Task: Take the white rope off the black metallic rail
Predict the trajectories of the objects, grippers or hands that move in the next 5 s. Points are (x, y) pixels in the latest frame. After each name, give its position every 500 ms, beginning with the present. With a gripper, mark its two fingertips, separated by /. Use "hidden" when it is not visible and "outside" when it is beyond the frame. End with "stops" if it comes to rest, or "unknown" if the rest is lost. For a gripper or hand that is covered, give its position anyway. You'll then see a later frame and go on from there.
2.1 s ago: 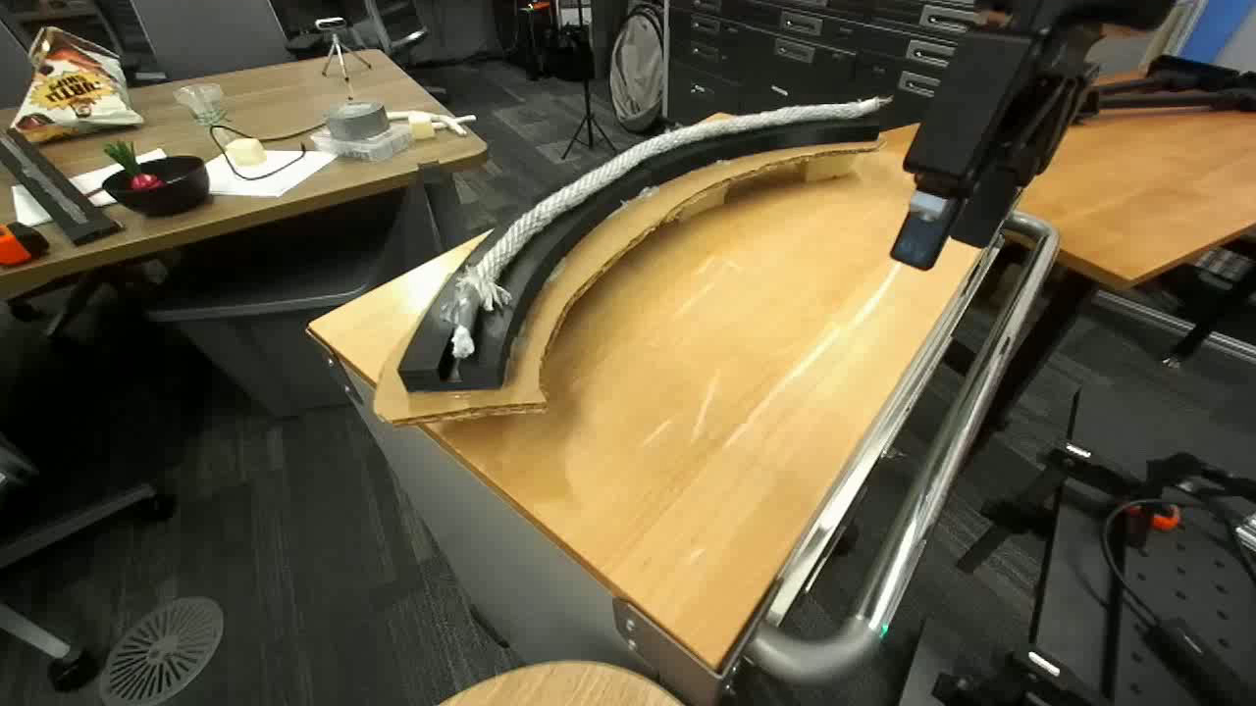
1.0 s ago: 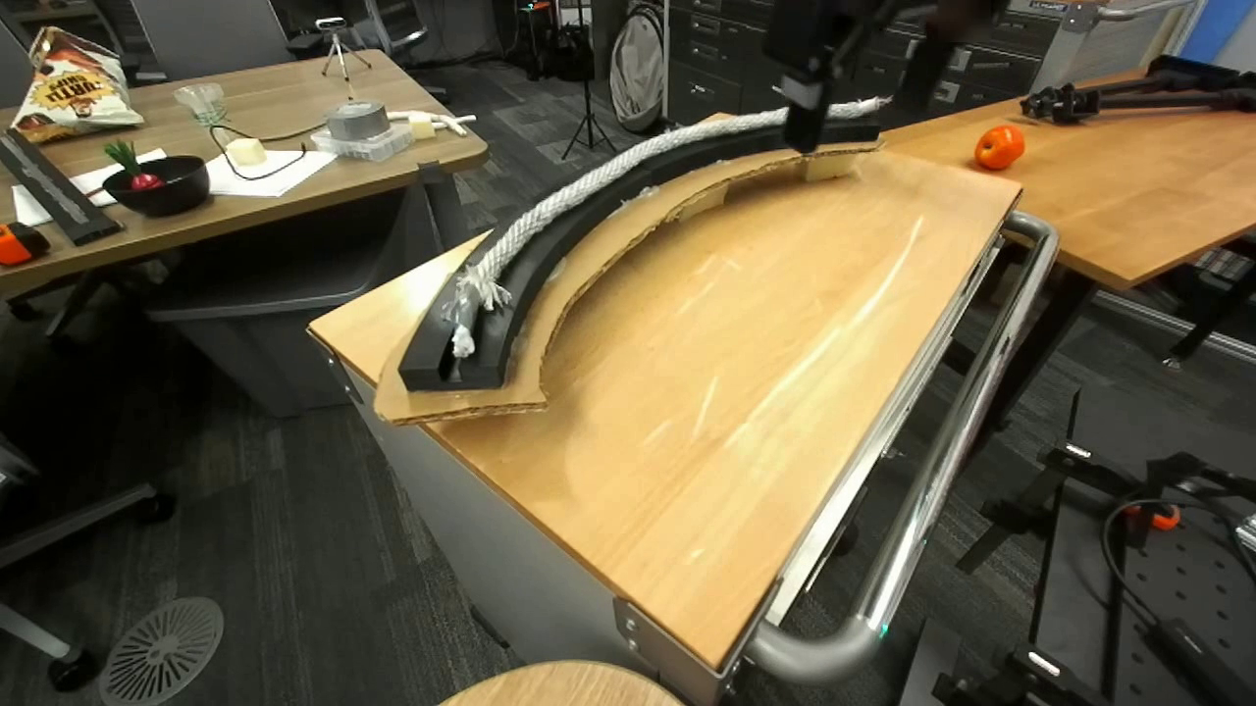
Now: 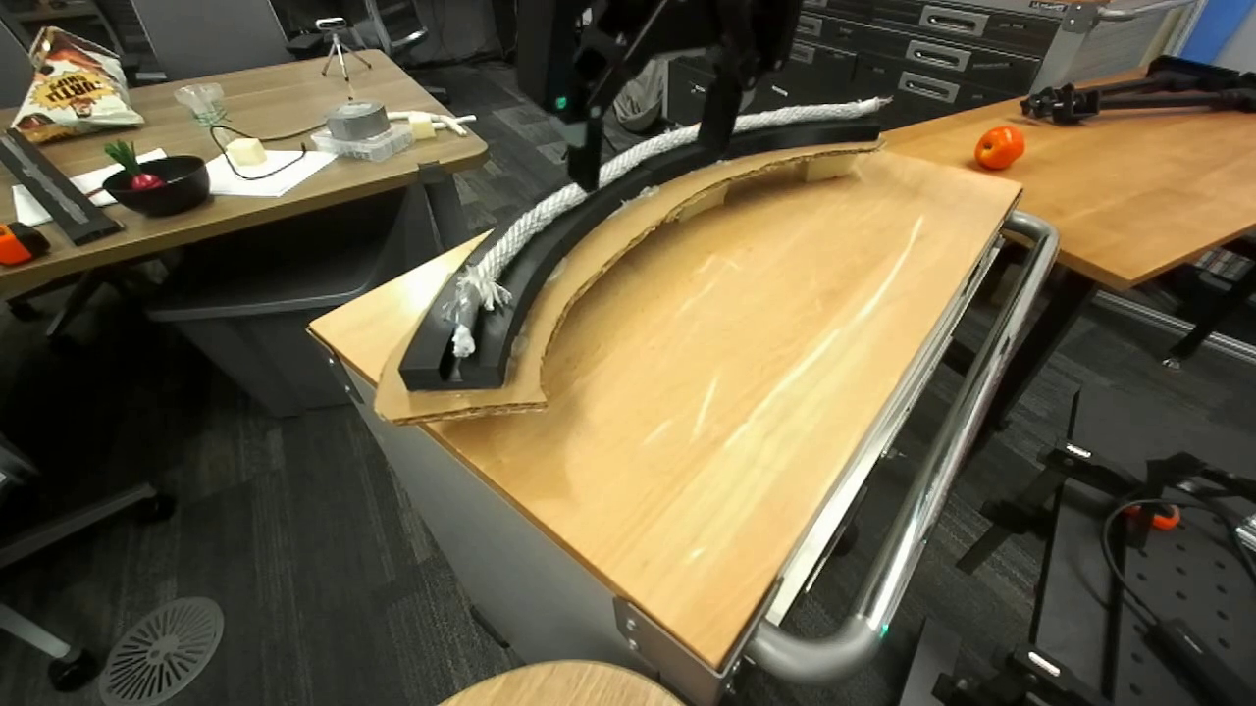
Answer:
white rope: (616, 173) (616, 173) (616, 173) (616, 173) (613, 170) (629, 172) (673, 198) (718, 251) (706, 265) (689, 259) (680, 256)
gripper: (704, 153)/(587, 186) (548, 194)/(416, 215) (513, 245)/(389, 278) (506, 281)/(427, 312) (461, 300)/(450, 304) (507, 286)/(499, 289) (670, 332)/(661, 337) (762, 449)/(753, 453) (709, 458)/(700, 459) (655, 431)/(647, 430) (627, 422)/(619, 422)

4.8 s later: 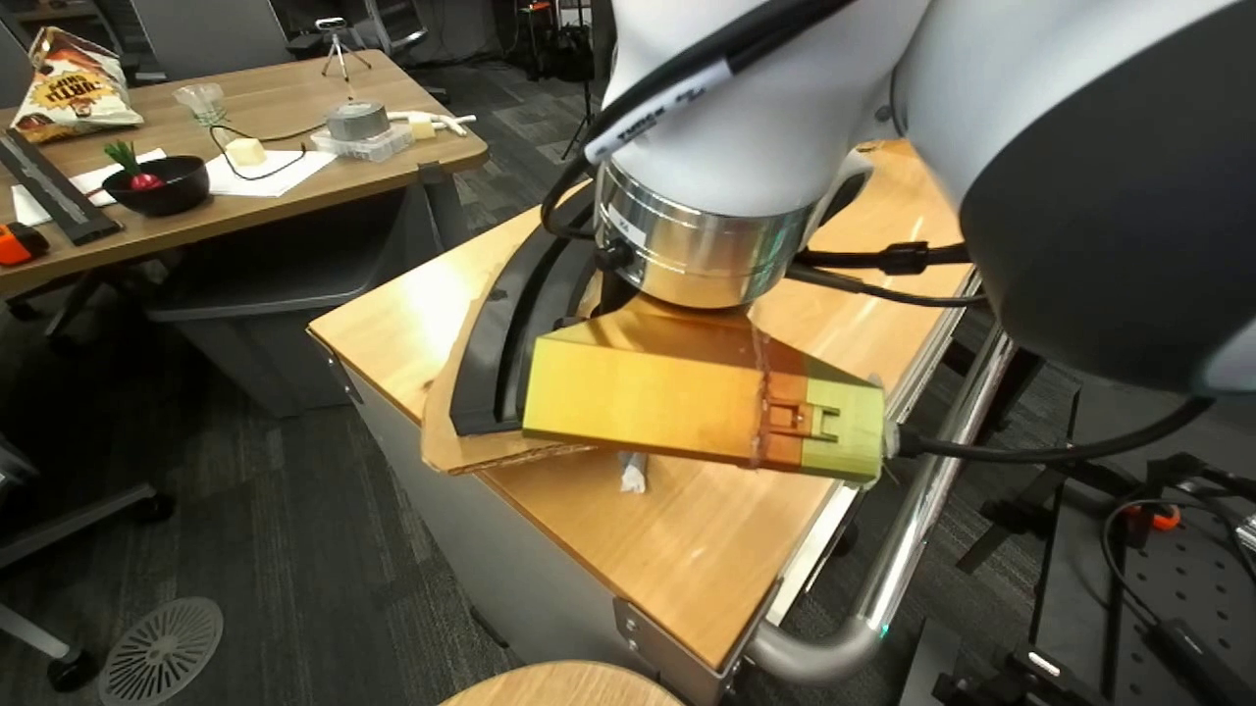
white rope: (681, 255) (677, 257) (674, 259) (677, 264) (704, 278) stops
curved cardboard base: (608, 257) (598, 254) (587, 251) stops
gripper: (640, 425)/(632, 424) (597, 420)/(589, 421) (552, 409)/(544, 409) (596, 433)/(588, 435) (664, 379)/(618, 401) (661, 336)/(586, 367) (764, 79)/(627, 75) (770, 65)/(631, 56) (835, 39)/(718, 26) (858, 46)/(750, 31) (854, 67)/(756, 52)

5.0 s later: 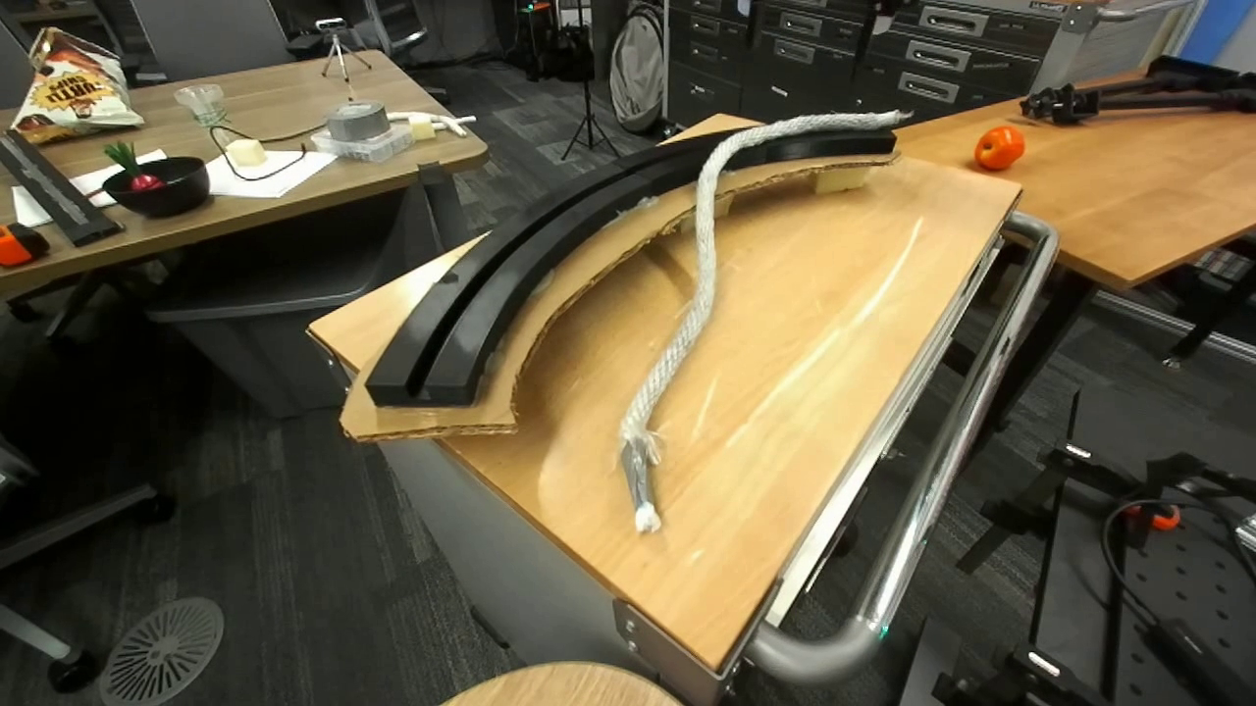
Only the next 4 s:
white rope: (704, 278) (704, 278) (704, 278) (711, 283) (721, 289) (730, 295) (720, 324) stops
gripper: (854, 67)/(756, 52) (839, 112)/(762, 95) (807, 140)/(745, 119) (787, 157)/(757, 145) (783, 151)/(776, 148) (853, 154)/(846, 153) (853, 192)/(845, 191) (860, 224)/(853, 223) (860, 156)/(822, 144)

